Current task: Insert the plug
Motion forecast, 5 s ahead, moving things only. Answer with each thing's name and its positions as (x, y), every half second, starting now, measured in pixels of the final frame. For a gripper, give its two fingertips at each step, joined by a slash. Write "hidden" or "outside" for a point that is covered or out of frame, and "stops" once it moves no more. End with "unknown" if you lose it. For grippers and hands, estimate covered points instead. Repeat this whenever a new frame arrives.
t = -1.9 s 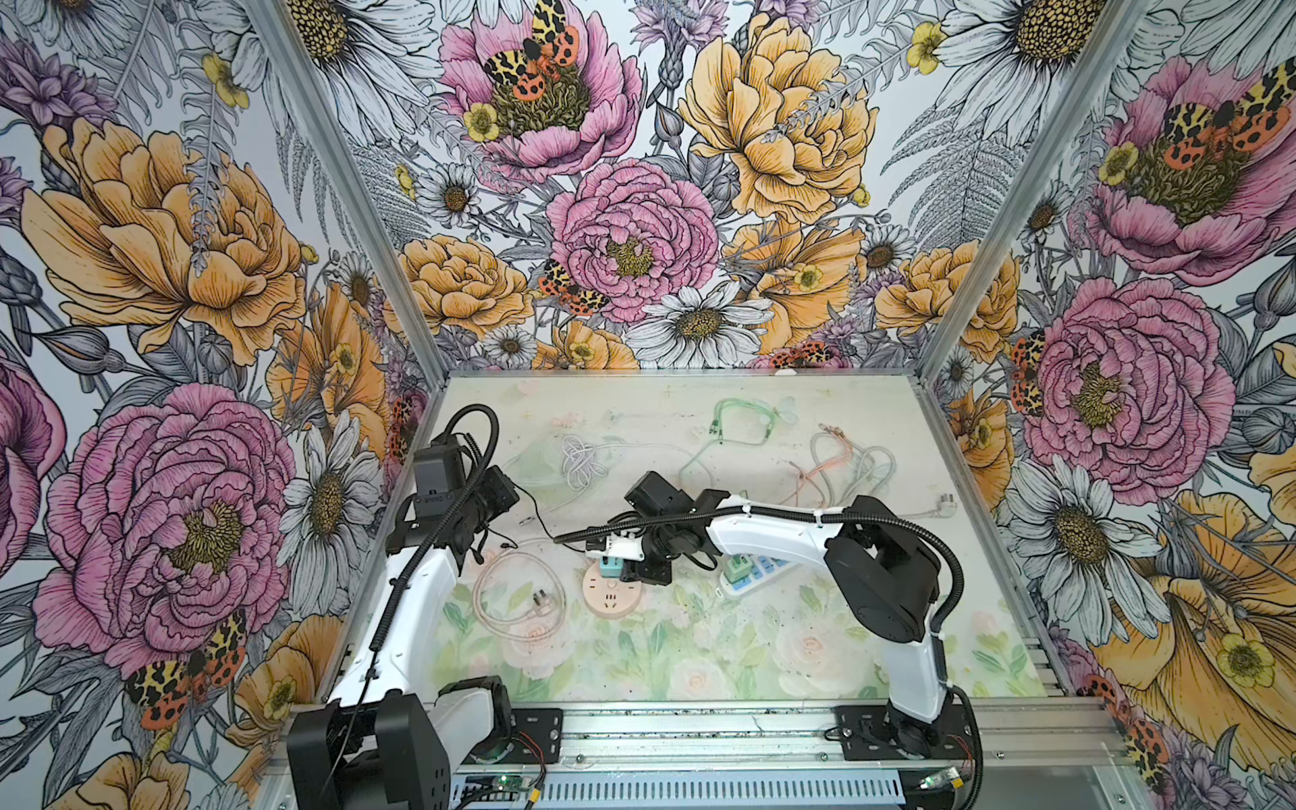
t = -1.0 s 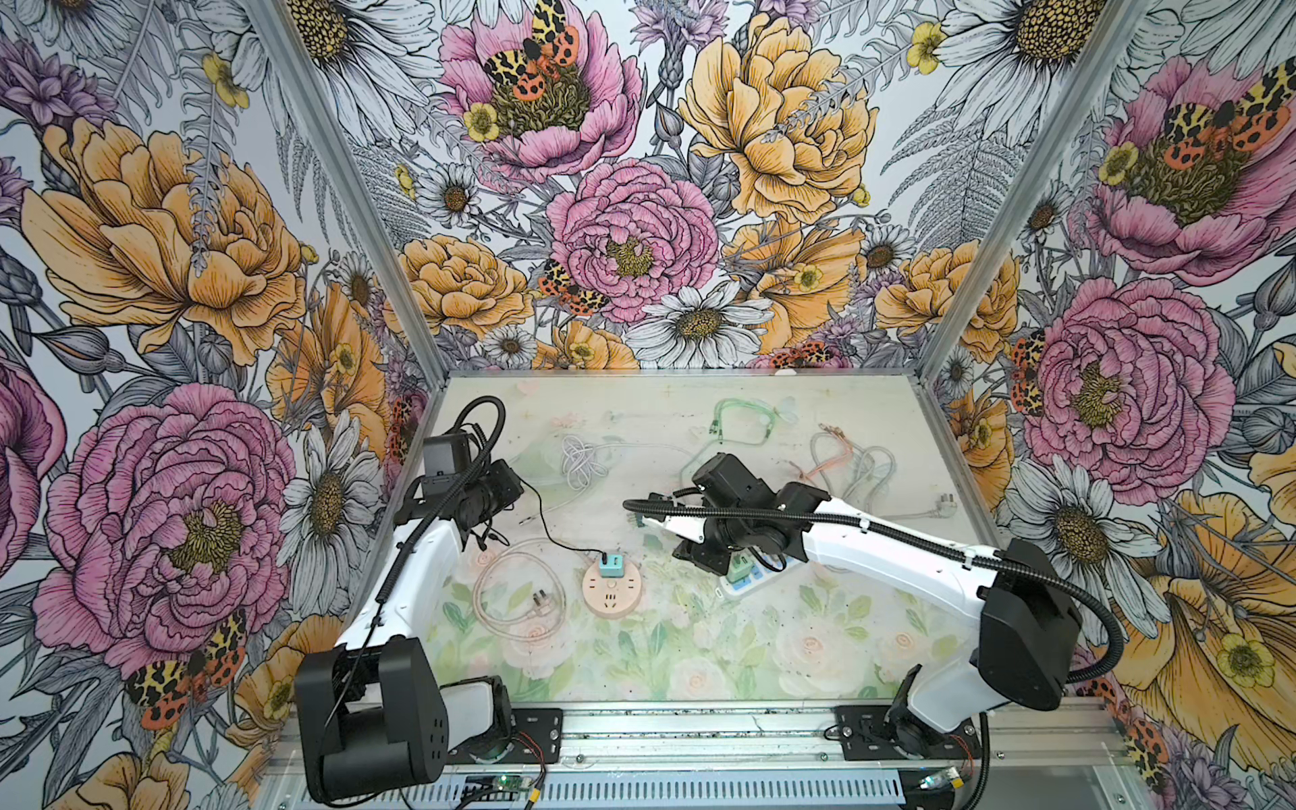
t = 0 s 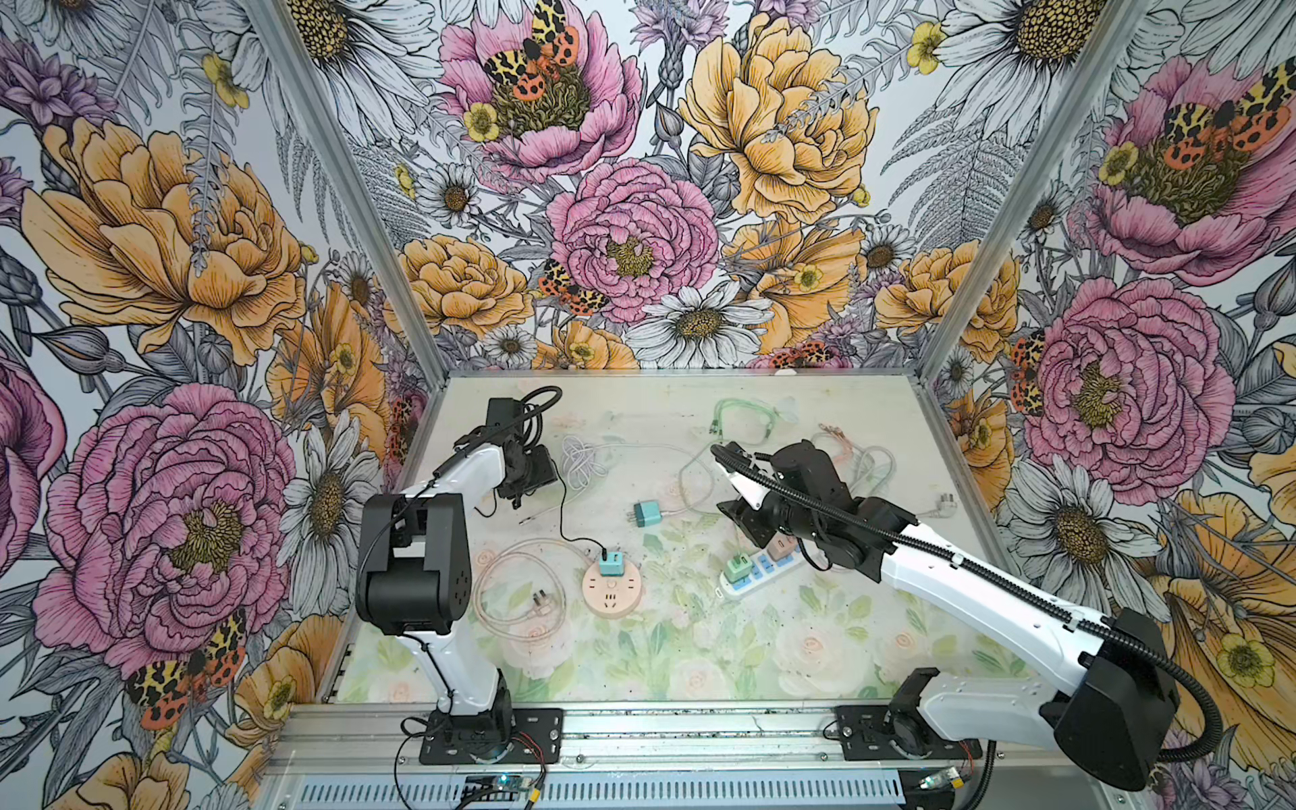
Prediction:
left gripper: (539, 498)/(514, 506) (537, 500)/(512, 506) (616, 497)/(597, 501) (655, 504)/(635, 515) (660, 514)/(642, 526) (660, 519)/(643, 532) (660, 520)/(644, 533) (650, 513)/(632, 527) (643, 498)/(624, 512) (647, 492)/(629, 507) (664, 503)/(648, 519)
right gripper: (719, 508)/(733, 496) (725, 500)/(739, 488) (740, 493)/(764, 520) (748, 492)/(776, 530) (746, 492)/(778, 531) (747, 491)/(778, 529) (747, 490)/(778, 529) (740, 490)/(772, 526) (728, 489)/(762, 519) (708, 495)/(742, 519) (681, 507)/(714, 526)

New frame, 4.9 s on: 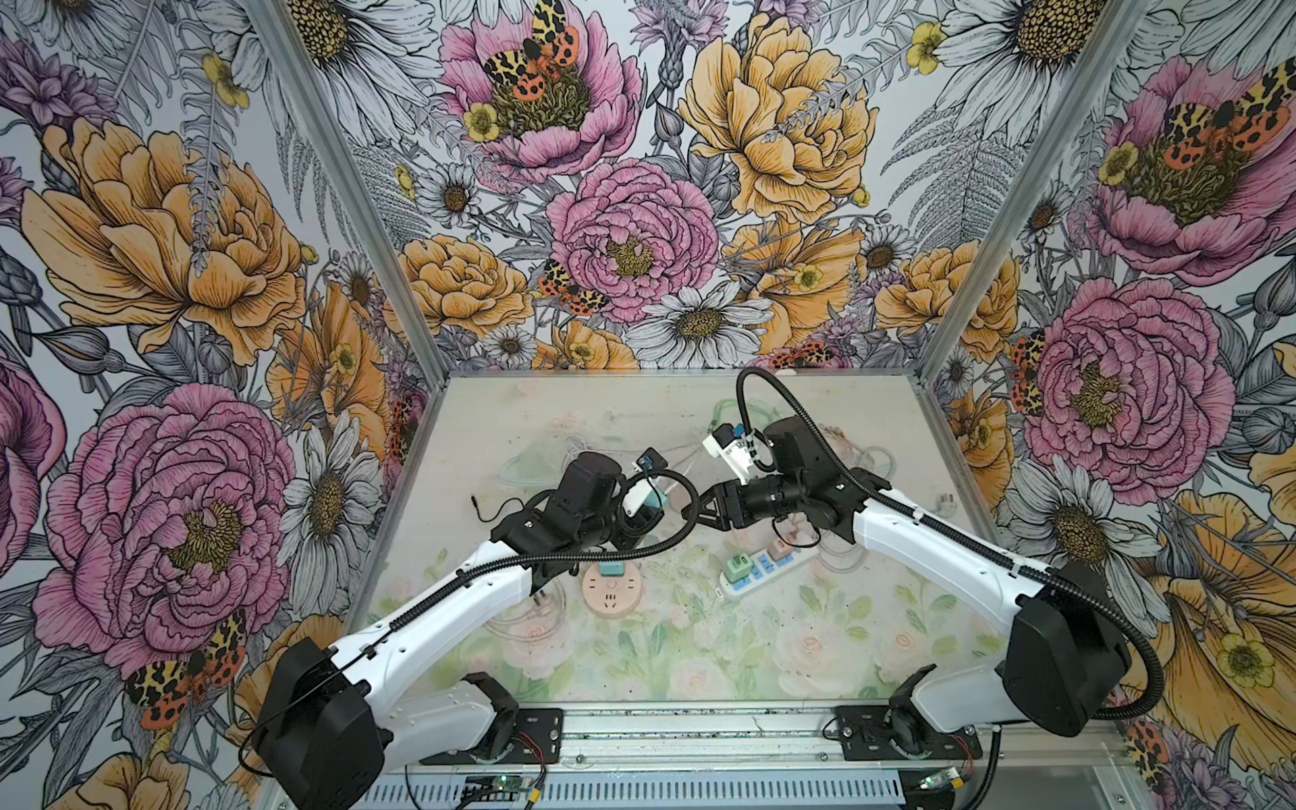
teal plug with white cable: (650, 502) (665, 507) (673, 508) (679, 508) (682, 508) (686, 515) (691, 525) (686, 538) (661, 553) (635, 569) (620, 581)
left gripper: (660, 500)/(644, 516) (671, 507)/(657, 524) (676, 508)/(665, 526) (681, 508)/(671, 526) (679, 507)/(678, 534) (654, 512)/(652, 537) (618, 521)/(602, 534) (592, 526)/(568, 533) stops
right gripper: (682, 510)/(715, 529) (679, 503)/(706, 524) (676, 501)/(695, 523) (677, 501)/(689, 521) (678, 502)/(688, 520) (680, 510)/(693, 526) (684, 524)/(701, 536) (679, 542)/(698, 539) (655, 562)/(669, 544) (631, 579)/(641, 561) (615, 594)/(620, 576)

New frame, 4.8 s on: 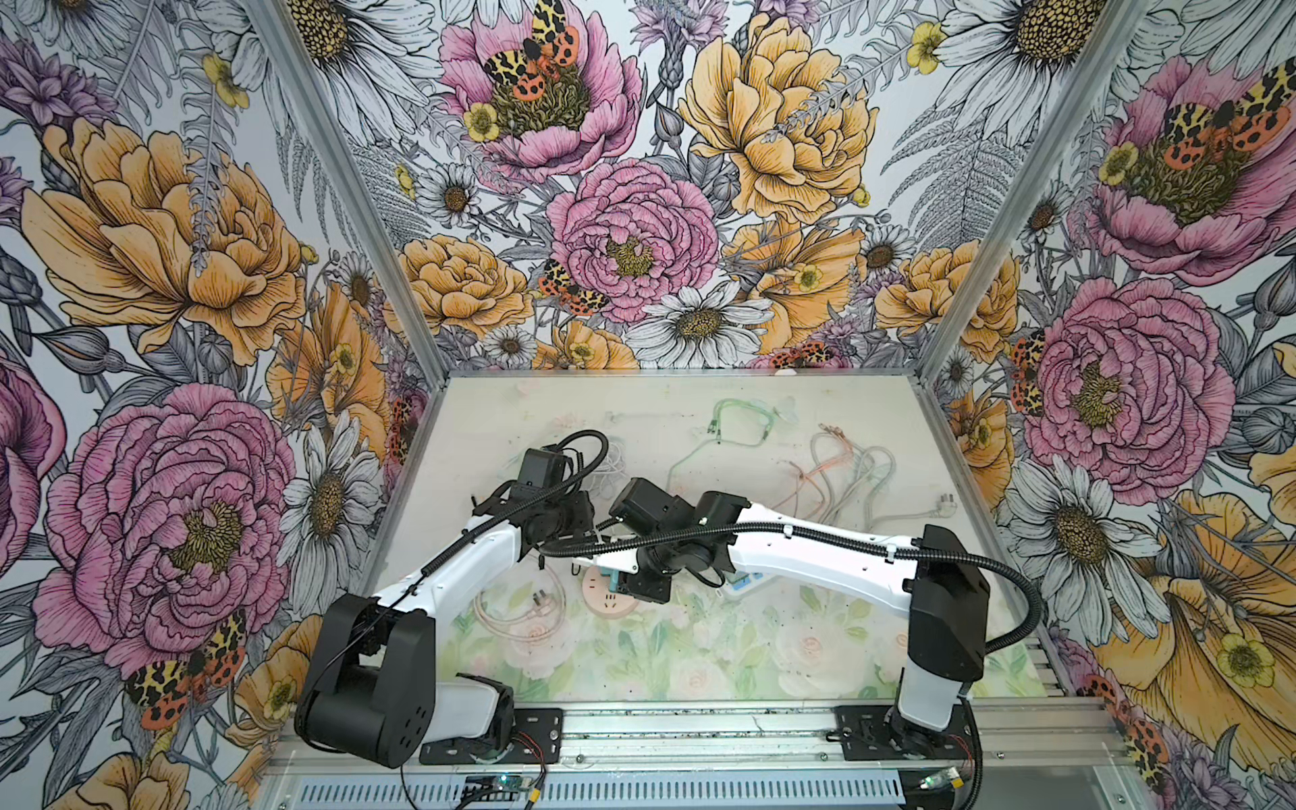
left gripper: (589, 524)/(565, 535) (581, 524)/(557, 537) (573, 557)/(551, 567) (581, 571)/(563, 583) (593, 575)/(579, 589) (585, 573)/(569, 589) (572, 565)/(554, 580) (565, 563)/(546, 577) (561, 564)/(541, 577) stops

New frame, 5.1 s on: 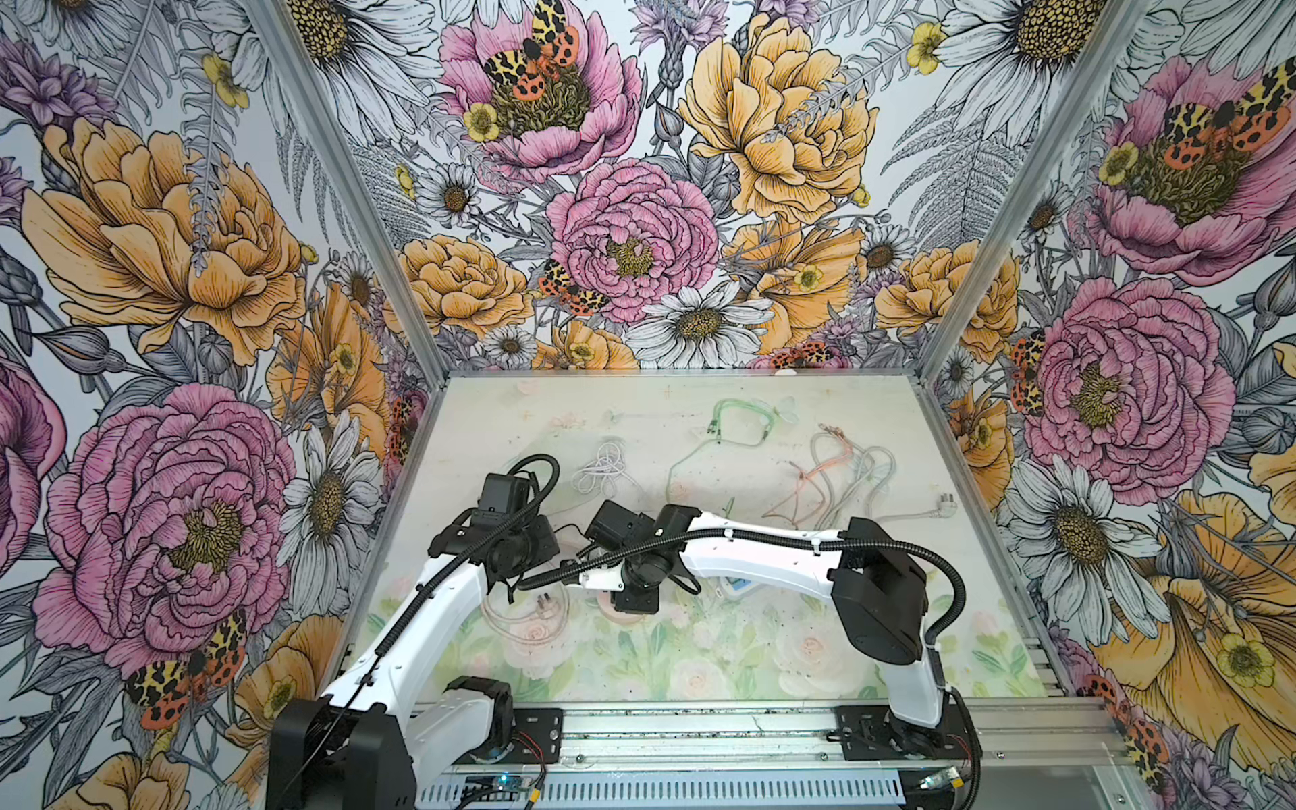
left gripper: (555, 561)/(535, 573) (555, 561)/(535, 573) (555, 561)/(535, 573) (555, 557)/(535, 569) (555, 555)/(535, 567) (555, 553)/(535, 565) (555, 551)/(533, 564) (555, 549)/(531, 563) (556, 548)/(532, 562) (554, 537)/(529, 549) (539, 519)/(512, 529)
right gripper: (614, 607)/(618, 589) (614, 607)/(618, 589) (614, 607)/(618, 589) (616, 607)/(620, 589) (618, 607)/(622, 589) (618, 607)/(622, 589) (624, 612)/(627, 588) (638, 617)/(639, 587) (663, 604)/(664, 575) (715, 563)/(721, 537) (782, 538)/(789, 509)

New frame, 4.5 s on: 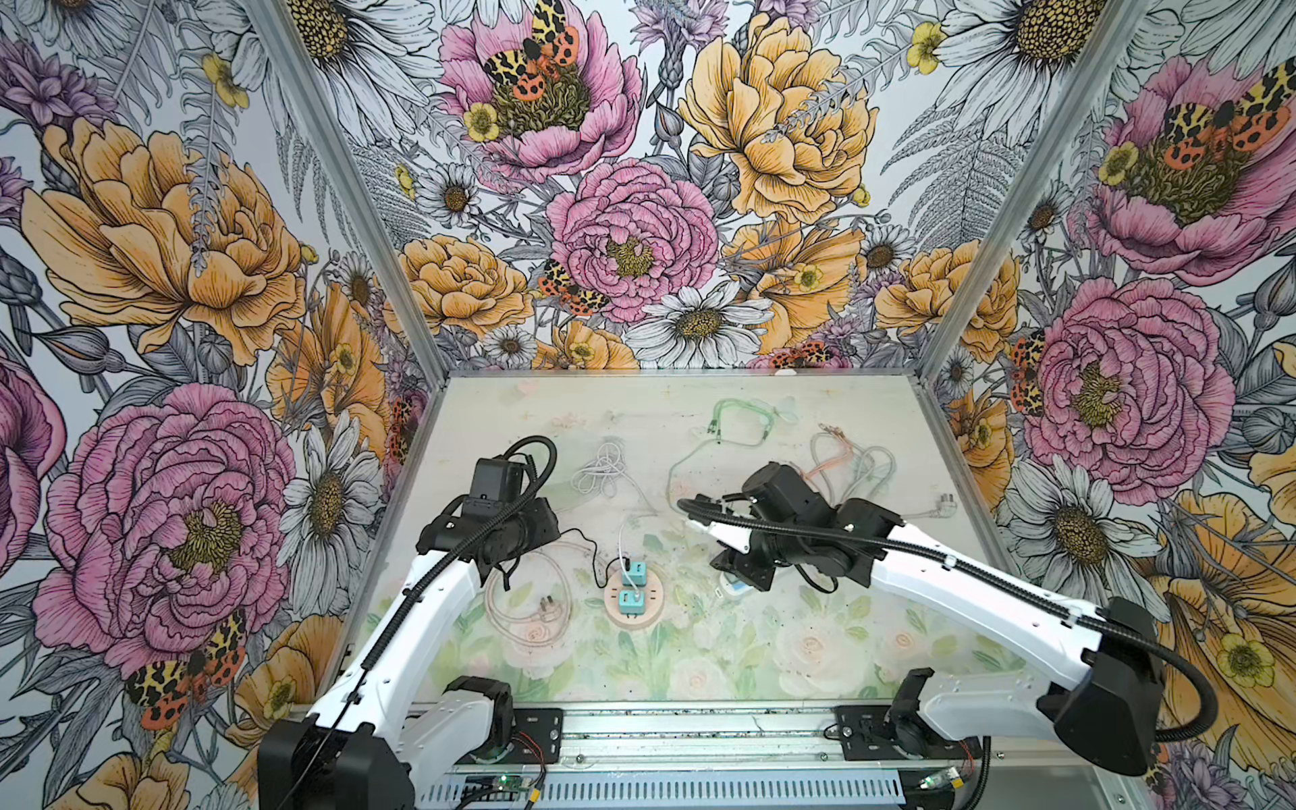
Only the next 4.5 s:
left gripper: (555, 539)/(531, 551) (540, 520)/(513, 530) (525, 501)/(496, 510) (519, 484)/(486, 490) (522, 472)/(483, 474) stops
right gripper: (711, 565)/(717, 539) (777, 540)/(785, 511) (844, 514)/(853, 483) (871, 505)/(880, 472) (861, 508)/(867, 475) (836, 506)/(842, 470) stops

